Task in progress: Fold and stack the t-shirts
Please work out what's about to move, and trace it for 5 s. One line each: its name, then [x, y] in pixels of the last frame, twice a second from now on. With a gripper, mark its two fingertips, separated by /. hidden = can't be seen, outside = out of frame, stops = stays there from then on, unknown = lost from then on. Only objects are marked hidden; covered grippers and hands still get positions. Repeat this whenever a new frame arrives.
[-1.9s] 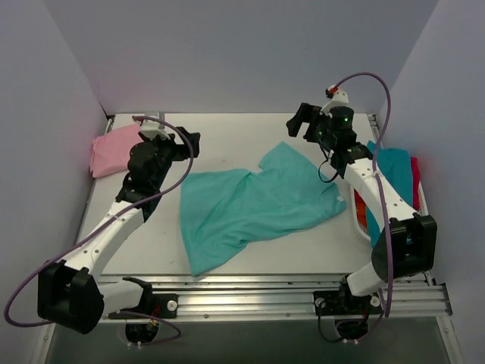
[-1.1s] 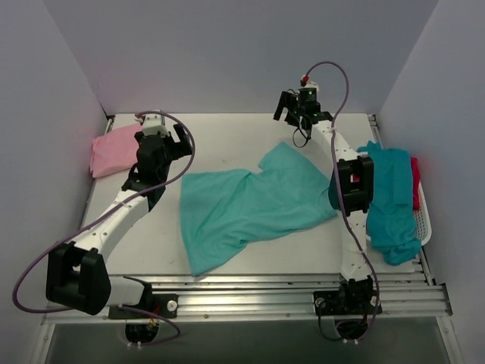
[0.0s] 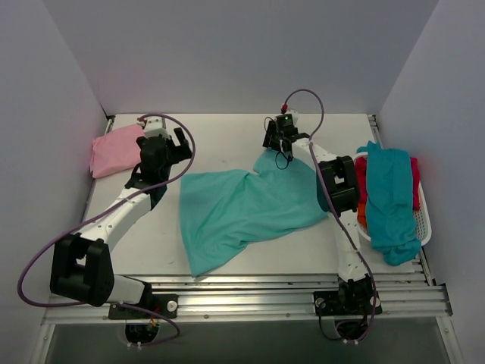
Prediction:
light teal t-shirt: [252, 206] [252, 206] [252, 206] [252, 206] [252, 206] [252, 205] [245, 181] [261, 176] [264, 201] [251, 198] [243, 191]
robot's left gripper: [163, 146]/[187, 141] [160, 150]/[184, 144] [170, 170]/[190, 162] [176, 183]/[194, 175] [181, 178]/[195, 171] [188, 175]/[188, 175] [181, 130]/[181, 130] [116, 151]/[116, 151] [103, 147]/[103, 147] [168, 114]/[168, 114] [180, 126]/[180, 126]
robot's right gripper: [267, 144]/[279, 147] [275, 146]/[276, 147] [280, 147]/[282, 147] [281, 148]/[282, 149] [283, 150]/[284, 150] [285, 151]/[286, 151] [290, 101]/[292, 101] [390, 129]/[392, 128] [431, 65]/[434, 64] [290, 109]/[292, 109] [275, 121]/[291, 123]

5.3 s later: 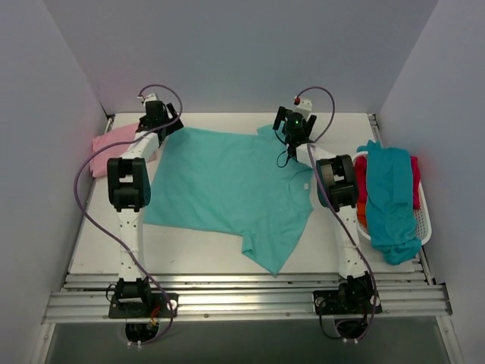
robot's left gripper: [162, 133]/[179, 125] [137, 124]/[158, 111] [153, 189]/[175, 179] [156, 188]/[178, 177] [160, 191]/[182, 180] [160, 189]/[182, 179] [162, 187]/[184, 176] [163, 188]/[185, 178] [162, 187]/[184, 177] [158, 186]/[180, 175] [157, 186]/[179, 175]
robot's right gripper: [280, 120]/[302, 125] [302, 97]/[329, 111] [273, 194]/[297, 205] [266, 268]/[294, 274] [274, 260]/[299, 268] [261, 250]/[284, 260] [259, 256]/[282, 265] [274, 260]/[298, 269] [275, 263]/[301, 271] [275, 267]/[296, 274] [280, 271]/[282, 272]

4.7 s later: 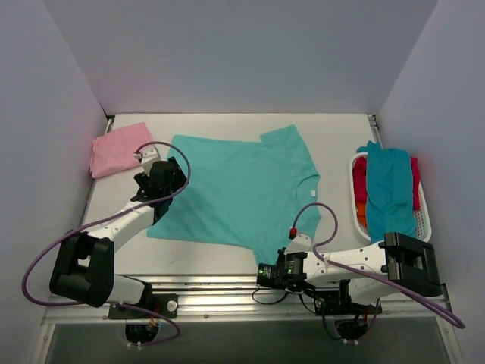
light teal t-shirt: [242, 195] [242, 195] [242, 193] [243, 191] [244, 190] [244, 189] [245, 188] [245, 187] [245, 186] [245, 183] [240, 176]
robot's left gripper: [157, 185]/[179, 175] [153, 189]/[175, 179] [162, 210]/[185, 200] [164, 237]/[186, 225] [168, 244]/[189, 233] [167, 250]/[189, 239] [173, 244]/[188, 235] [181, 237]/[181, 237] [186, 234]/[186, 234] [186, 214]/[186, 214] [183, 192]/[183, 192]
robot's right gripper: [280, 271]/[283, 272] [281, 267]/[283, 267] [289, 249]/[291, 250] [293, 238]/[295, 239] [299, 234]/[300, 235] [300, 233]/[302, 234] [301, 233]/[303, 234] [301, 233]/[303, 234] [305, 234]/[306, 235] [298, 220]/[300, 221] [290, 199]/[292, 199]

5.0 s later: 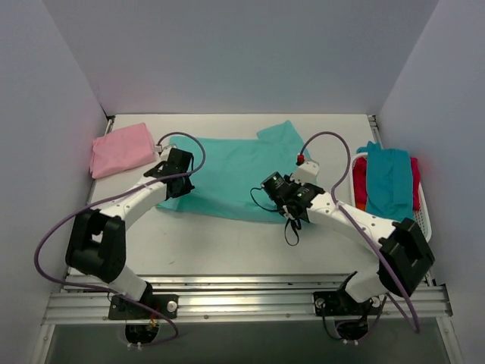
light teal t-shirt: [239, 176] [236, 168] [231, 168] [231, 168] [233, 169] [237, 172] stops
robot's left gripper: [184, 190]/[184, 190] [189, 168]/[190, 167] [173, 158]/[192, 150] [162, 175]/[183, 165] [162, 190]/[183, 180] [162, 189]/[183, 180] [161, 168]/[182, 159] [160, 151]/[180, 141] [158, 155]/[178, 145] stops
robot's right gripper: [289, 195]/[291, 196] [288, 171]/[300, 177] [294, 157]/[316, 168] [280, 180]/[288, 184] [283, 203]/[285, 203] [300, 212]/[302, 212] [293, 163]/[315, 178] [289, 124]/[310, 133] [297, 122]/[316, 130] [281, 122]/[299, 130] [280, 123]/[289, 127]

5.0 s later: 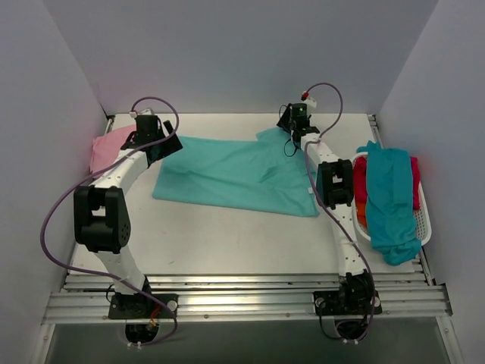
light teal t-shirt: [239, 174] [239, 173] [239, 173] [239, 173] [239, 173] [239, 173] [237, 174] [235, 173] [234, 177] [232, 183] [230, 189]
robot's left gripper: [159, 156]/[179, 146] [157, 157]/[176, 146] [160, 144]/[176, 134] [159, 141]/[174, 129] [169, 142]/[183, 133] [175, 141]/[175, 141] [173, 141]/[173, 141] [169, 136]/[169, 136] [163, 151]/[163, 151] [160, 166]/[160, 166] [144, 180]/[163, 169]
robot's right gripper: [280, 122]/[289, 127] [283, 126]/[284, 127] [283, 126]/[284, 127] [284, 126]/[285, 127] [284, 127]/[285, 127] [284, 127]/[286, 127] [285, 130]/[287, 131] [282, 122]/[283, 123] [285, 138]/[287, 139] [287, 168]/[288, 169] [286, 188]/[307, 200]

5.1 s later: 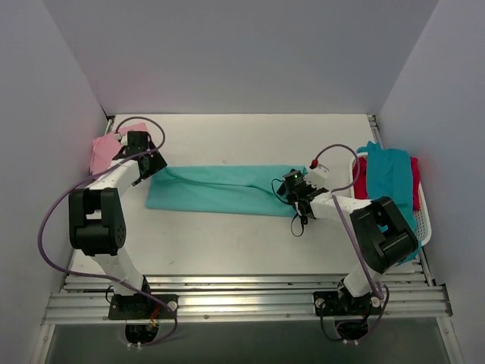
light teal t-shirt: [230, 190] [230, 191] [230, 192] [230, 192] [230, 192] [230, 192] [230, 192] [229, 191] [230, 187] [235, 179] [241, 171]
robot's left gripper: [141, 179]/[160, 167] [137, 171]/[157, 158] [173, 154]/[188, 147] [170, 171]/[182, 165] [160, 175]/[173, 169] [165, 187]/[178, 180] [159, 180]/[179, 169] [150, 165]/[171, 154] stops
robot's right gripper: [285, 190]/[306, 202] [283, 188]/[304, 201] [293, 201]/[294, 202] [287, 199]/[308, 212] [290, 201]/[311, 215] [289, 201]/[309, 217] [286, 204]/[305, 219] [284, 212]/[298, 223] [300, 209]/[302, 211] [306, 158]/[307, 159] [307, 118]/[321, 137]

